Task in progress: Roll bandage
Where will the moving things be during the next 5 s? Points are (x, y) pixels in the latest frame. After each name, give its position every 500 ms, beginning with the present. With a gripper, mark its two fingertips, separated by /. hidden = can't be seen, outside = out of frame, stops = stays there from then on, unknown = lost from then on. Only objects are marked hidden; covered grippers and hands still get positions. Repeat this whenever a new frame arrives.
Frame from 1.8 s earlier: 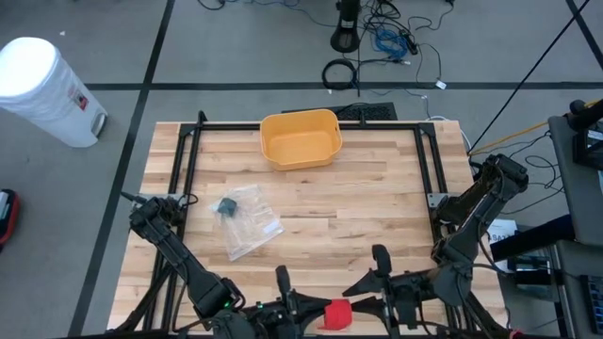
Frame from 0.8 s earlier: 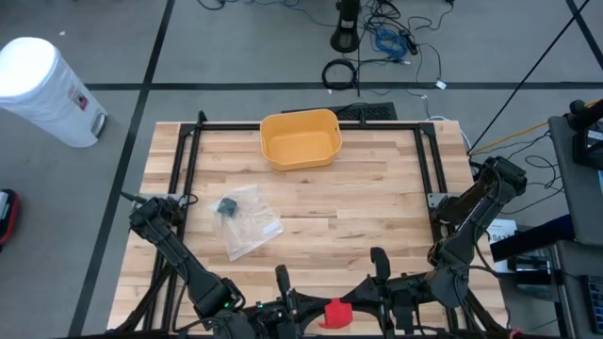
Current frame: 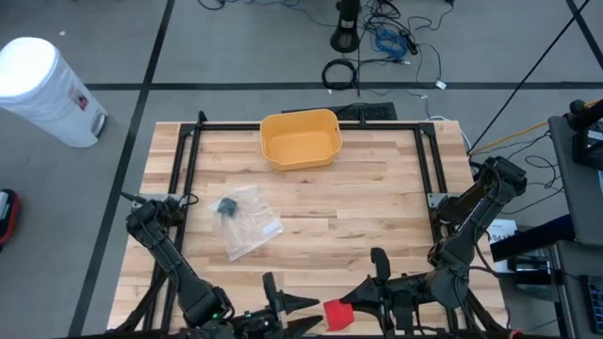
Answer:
red bandage roll: (338, 315) (354, 305) (364, 297) (365, 294) (365, 294) (364, 294) (360, 288) (358, 282) (361, 278) (359, 277) (357, 272)
robot's left gripper: (320, 301)/(323, 316) (317, 304)/(319, 319) (333, 307)/(335, 323) (340, 306)/(344, 331) (345, 298)/(350, 321) (347, 295)/(349, 305) (344, 277)/(345, 277) (340, 250)/(340, 250) (350, 227)/(350, 227) (352, 242)/(352, 242) (351, 256)/(351, 256)
robot's right gripper: (341, 304)/(341, 302) (356, 297)/(356, 295) (371, 284)/(371, 282) (371, 284)/(371, 282) (371, 285)/(371, 283) (371, 285)/(371, 283) (371, 285)/(371, 283) (373, 292)/(373, 290) (371, 295)/(371, 293) (368, 279)/(368, 277) (362, 268)/(362, 266)

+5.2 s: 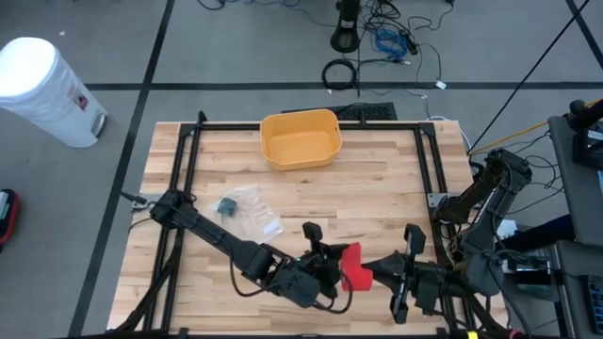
red bandage roll: (356, 269) (355, 266) (352, 266) (353, 277) (355, 251) (359, 243) (364, 249) (367, 255) (364, 256) (360, 258) (355, 256)
robot's left gripper: (348, 245)/(348, 245) (346, 234)/(346, 234) (341, 221)/(341, 221) (343, 258)/(343, 258) (346, 283)/(346, 283) (349, 301)/(349, 301) (350, 292)/(350, 292) (346, 259)/(346, 259) (339, 240)/(339, 240) (337, 223)/(337, 223) (331, 212)/(331, 212)
robot's right gripper: (361, 268)/(361, 266) (362, 273)/(362, 272) (362, 285)/(362, 283) (363, 270)/(363, 268) (369, 228)/(370, 226) (369, 196)/(370, 194) (365, 217)/(365, 215) (371, 241)/(371, 239) (373, 248)/(372, 246) (369, 264)/(369, 262) (369, 272)/(368, 270)

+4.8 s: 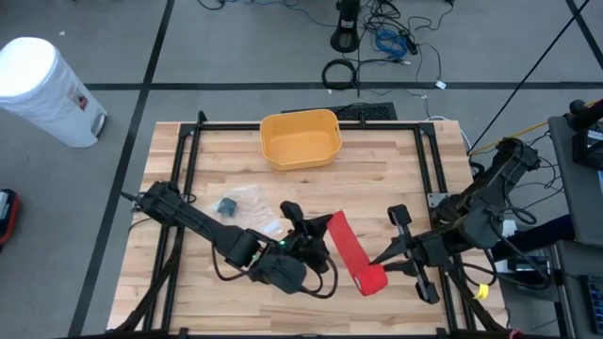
red bandage roll: (357, 255) (351, 258) (346, 262) (341, 266) (338, 270) (335, 274) (332, 278) (329, 282) (328, 284) (327, 271) (326, 263)
robot's left gripper: (332, 215)/(332, 215) (330, 210)/(330, 210) (330, 212)/(330, 212) (336, 226)/(337, 226) (333, 258)/(333, 258) (335, 279)/(335, 279) (336, 290)/(336, 291) (336, 302)/(336, 309) (337, 316)/(335, 326) (335, 318)/(332, 337) (322, 307)/(323, 329)
robot's right gripper: (371, 269)/(370, 267) (364, 277)/(363, 275) (360, 280)/(360, 278) (347, 284)/(346, 282) (340, 276)/(340, 275) (335, 267)/(334, 265) (332, 261)/(331, 259) (328, 254)/(327, 252) stops

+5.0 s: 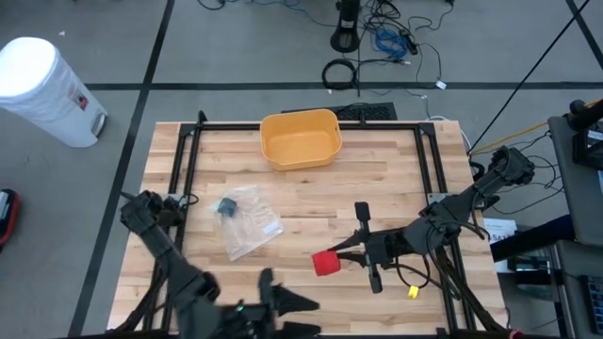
red bandage roll: (326, 263) (338, 268) (347, 275) (350, 278) (350, 277) (348, 276) (348, 270) (346, 268) (346, 279) (344, 282) (341, 285)
robot's left gripper: (322, 307)/(323, 329) (309, 293)/(314, 315) (323, 273)/(330, 293) (328, 271)/(334, 291) (335, 266)/(340, 281) (332, 265)/(334, 268) (328, 238)/(328, 238) (329, 223)/(329, 223) (339, 246)/(339, 246) (339, 285)/(339, 286) (343, 272)/(343, 273)
robot's right gripper: (328, 254)/(328, 252) (341, 257)/(341, 255) (349, 265)/(349, 263) (351, 267)/(351, 265) (352, 267)/(351, 265) (352, 267)/(351, 265) (356, 274)/(355, 272) (354, 281)/(354, 279) (350, 285)/(349, 284) (346, 279)/(345, 277) (341, 279)/(340, 277)

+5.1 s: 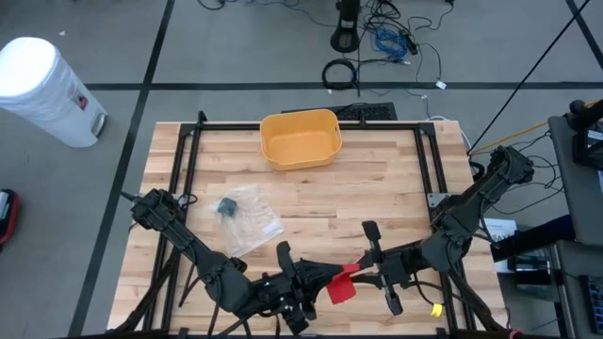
robot's left gripper: (343, 270)/(343, 270) (344, 276)/(344, 276) (344, 289)/(344, 290) (345, 303)/(345, 304) (345, 304)/(345, 311) (346, 312)/(346, 322) (320, 312)/(322, 325) (325, 305)/(327, 318) (332, 302)/(335, 316) (329, 288)/(333, 301) (329, 298)/(333, 312)

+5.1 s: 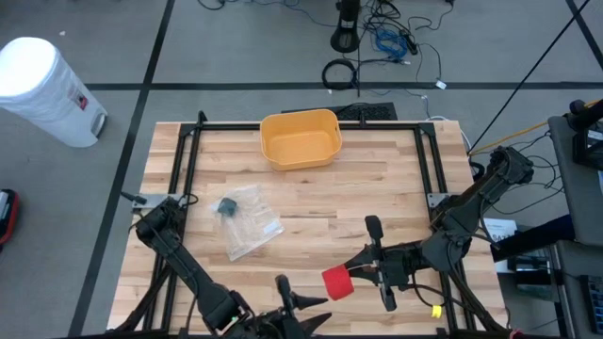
robot's left gripper: (328, 299)/(332, 312) (335, 283)/(339, 296) (337, 291)/(337, 291) (338, 302)/(338, 302) (335, 293)/(335, 293) (333, 293)/(335, 305) (317, 292)/(323, 305) (328, 292)/(333, 306) (324, 289)/(330, 303) (325, 283)/(335, 304) (329, 281)/(338, 302)

